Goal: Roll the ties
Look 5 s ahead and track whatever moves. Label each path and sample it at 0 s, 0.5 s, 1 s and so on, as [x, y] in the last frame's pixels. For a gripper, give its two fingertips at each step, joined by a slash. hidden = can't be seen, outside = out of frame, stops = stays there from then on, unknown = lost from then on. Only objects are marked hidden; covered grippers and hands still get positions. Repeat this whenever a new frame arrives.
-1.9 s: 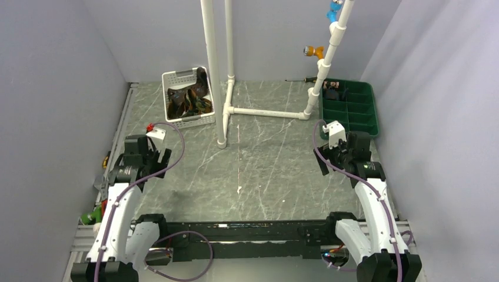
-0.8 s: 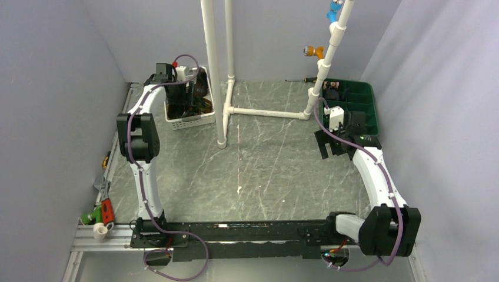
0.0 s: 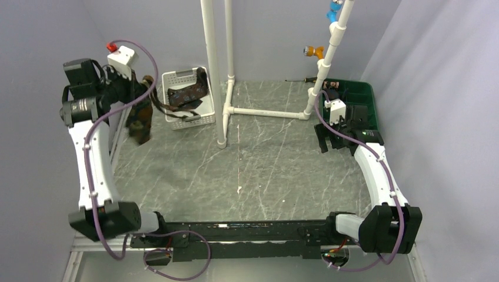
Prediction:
orange and green patterned tie: [148, 111] [192, 152] [235, 160] [237, 148] [262, 172] [289, 197] [295, 201] [295, 201] [295, 201] [293, 201] [291, 196]
robot's left gripper: [146, 87]/[146, 87] [190, 129]/[190, 129] [238, 143]/[238, 143] [238, 122]/[238, 122] [232, 134]/[233, 139] [234, 139]/[240, 161] [233, 188]/[229, 212] [248, 201]/[245, 214] [233, 189]/[233, 191] [246, 201]/[240, 222] [225, 200]/[225, 200]
robot's right gripper: [321, 145]/[342, 137] [318, 143]/[339, 135] [319, 143]/[340, 135] [325, 143]/[347, 139] [327, 143]/[348, 140] [329, 147]/[350, 143] [314, 164]/[331, 155] [318, 182]/[334, 174] [308, 184]/[320, 182] [311, 180]/[312, 180] [318, 170]/[319, 170]

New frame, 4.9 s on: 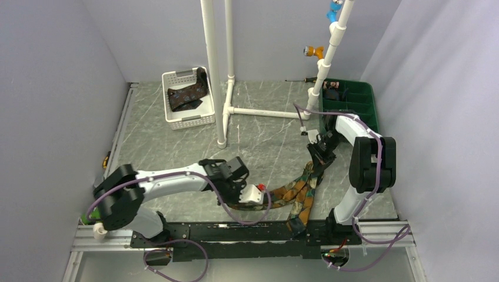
orange and green patterned tie: [292, 197] [287, 185] [283, 178] [281, 178] [281, 178] [280, 178] [283, 182] [284, 182] [285, 183] [289, 183] [290, 182]
robot's left gripper: [232, 203]/[232, 203] [199, 189]/[199, 189] [193, 179]/[193, 179] [190, 174]/[191, 191] [191, 171]/[195, 181] [193, 171]/[193, 171] [184, 175]/[185, 186] [194, 168]/[196, 189] [194, 183]/[195, 188] [192, 173]/[192, 189] [194, 165]/[197, 183]
robot's right gripper: [316, 175]/[316, 175] [327, 164]/[327, 163] [320, 168]/[328, 161] [323, 195]/[328, 190] [330, 195]/[331, 193] [335, 195]/[335, 194] [336, 192]/[336, 192] [336, 179]/[344, 171] [347, 190]/[351, 188] [348, 177]/[354, 173] [345, 180]/[361, 177]

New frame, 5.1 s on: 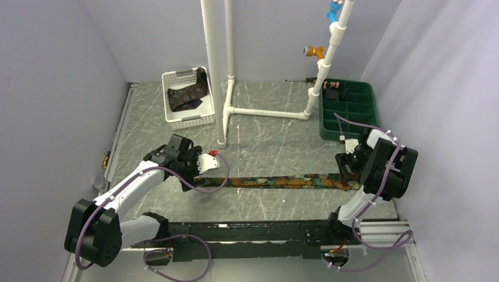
orange and green patterned tie: [290, 182] [310, 177] [321, 174] stops
robot's left gripper: [193, 164]/[197, 185] [195, 153]/[203, 173] [204, 148]/[214, 168] [219, 148]/[224, 171] [240, 172]/[240, 189] [219, 159]/[225, 178] [203, 161]/[212, 176] [204, 163]/[213, 176] [212, 175]/[218, 177] [223, 182]/[228, 181] [229, 181]/[233, 180]
robot's right gripper: [343, 184]/[359, 182] [376, 177]/[376, 177] [364, 165]/[382, 160] [327, 136]/[344, 128] [286, 160]/[294, 158] [246, 168]/[255, 171] [225, 184]/[233, 189] [223, 180]/[229, 187] [246, 167]/[250, 167] [261, 184]/[261, 184] [261, 179]/[261, 179]

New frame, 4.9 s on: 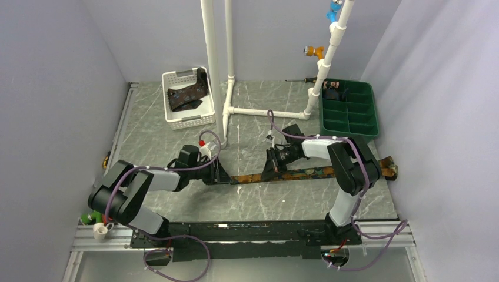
robot's left gripper: [228, 181]/[233, 180] [235, 177]/[235, 177] [246, 171]/[246, 171] [264, 167]/[264, 167] [267, 174]/[269, 174] [269, 171]/[271, 172] [262, 149]/[268, 168] [263, 169]/[264, 179] [252, 170]/[253, 181] [253, 168]/[254, 181] [265, 171]/[265, 177]
robot's right gripper: [261, 178]/[261, 178] [262, 181]/[262, 181] [264, 176]/[265, 176] [275, 168]/[281, 170] [275, 169]/[281, 171] [275, 174]/[276, 174] [275, 174]/[276, 174] [274, 173]/[275, 173] [273, 177]/[273, 177] stops

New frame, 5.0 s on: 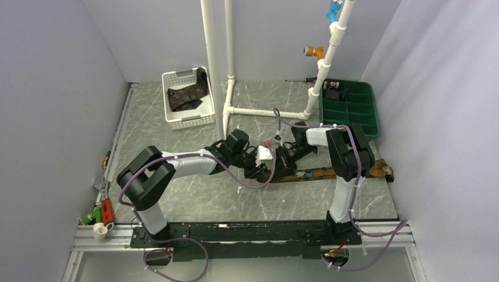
robot's left gripper: [267, 171]/[267, 177] [271, 173]/[271, 179] [269, 174]/[269, 179] [269, 173]/[270, 181] [257, 170]/[259, 185] [270, 173]/[271, 178] [274, 173]/[275, 179] [272, 174]/[272, 179] [272, 174]/[272, 179] [263, 169]/[264, 187] [276, 171]/[277, 185]
robot's right gripper: [272, 178]/[272, 178] [272, 178]/[272, 178] [276, 170]/[281, 172] [273, 177]/[273, 177] [275, 177]/[275, 177] [275, 177]/[275, 177] [275, 177]/[275, 177] [277, 168]/[282, 170] [274, 174]/[275, 175] [284, 178]/[284, 178] [283, 178]/[283, 178]

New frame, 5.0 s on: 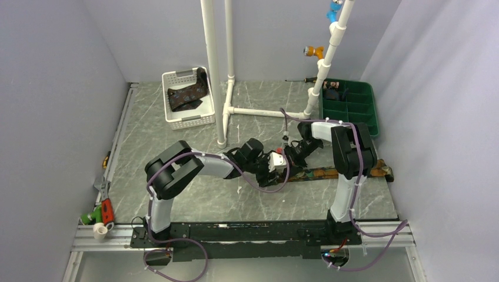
robot's left gripper: [276, 171]/[277, 184] [249, 169]/[251, 182] [252, 169]/[254, 179] [264, 170]/[265, 177] [252, 169]/[254, 185] [258, 172]/[259, 178] [262, 171]/[263, 178] [264, 170]/[266, 180] [262, 169]/[264, 183] [257, 169]/[259, 182] [259, 170]/[260, 179]
robot's right gripper: [283, 178]/[283, 178] [263, 175]/[263, 175] stops

